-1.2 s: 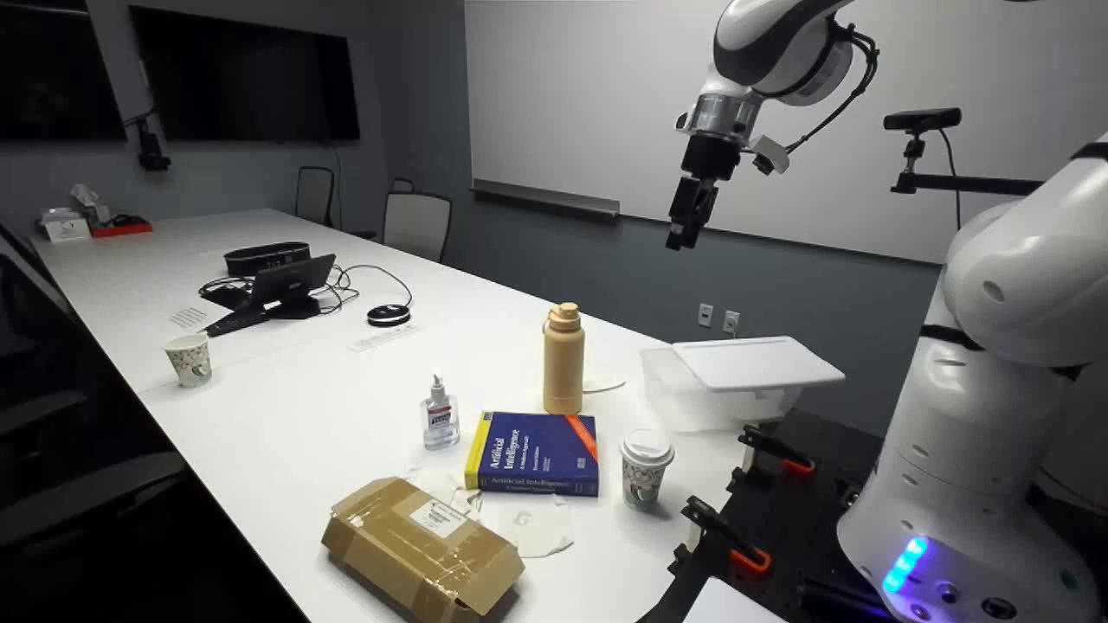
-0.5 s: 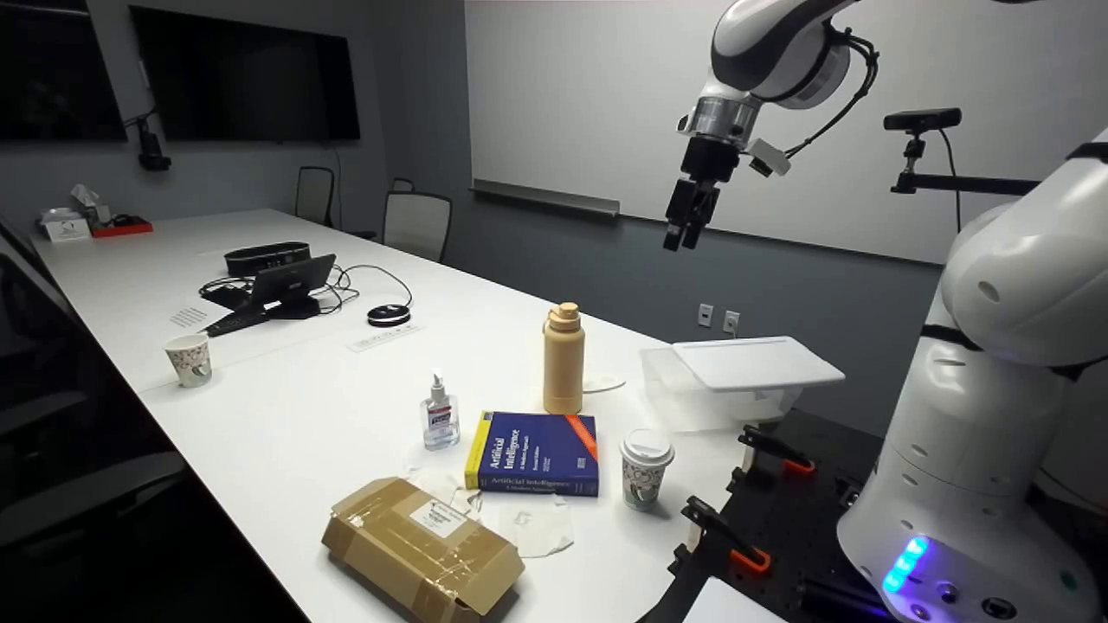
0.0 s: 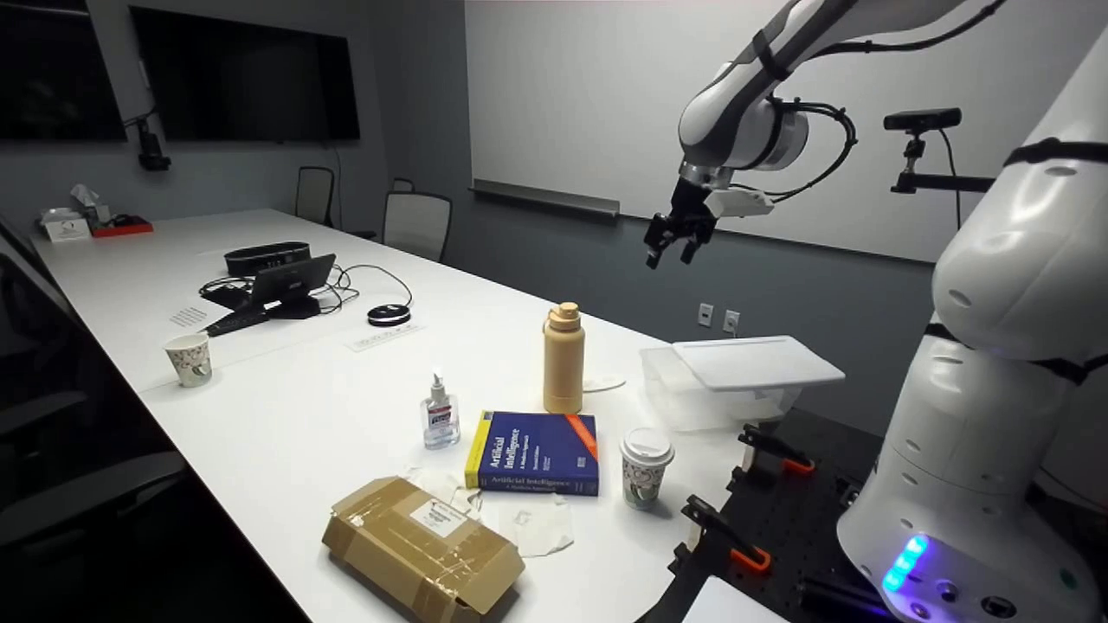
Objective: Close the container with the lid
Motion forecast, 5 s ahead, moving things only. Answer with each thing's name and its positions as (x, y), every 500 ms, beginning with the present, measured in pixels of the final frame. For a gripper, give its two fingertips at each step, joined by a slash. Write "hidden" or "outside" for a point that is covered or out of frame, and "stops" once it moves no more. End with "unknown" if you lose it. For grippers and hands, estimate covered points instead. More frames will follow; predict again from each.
white plastic lid: (757, 362) (757, 362) (757, 362) (757, 362) (757, 362) (754, 362) (745, 364) (733, 366) (721, 367) stops
gripper: (683, 262)/(652, 267) (696, 304)/(661, 310) (709, 327)/(674, 334) (721, 354)/(685, 359) (713, 360)/(676, 366) (707, 367)/(669, 370) (702, 368)/(664, 368) (689, 369)/(651, 367) (675, 372)/(637, 369) (667, 369)/(630, 366) (663, 341)/(627, 338)

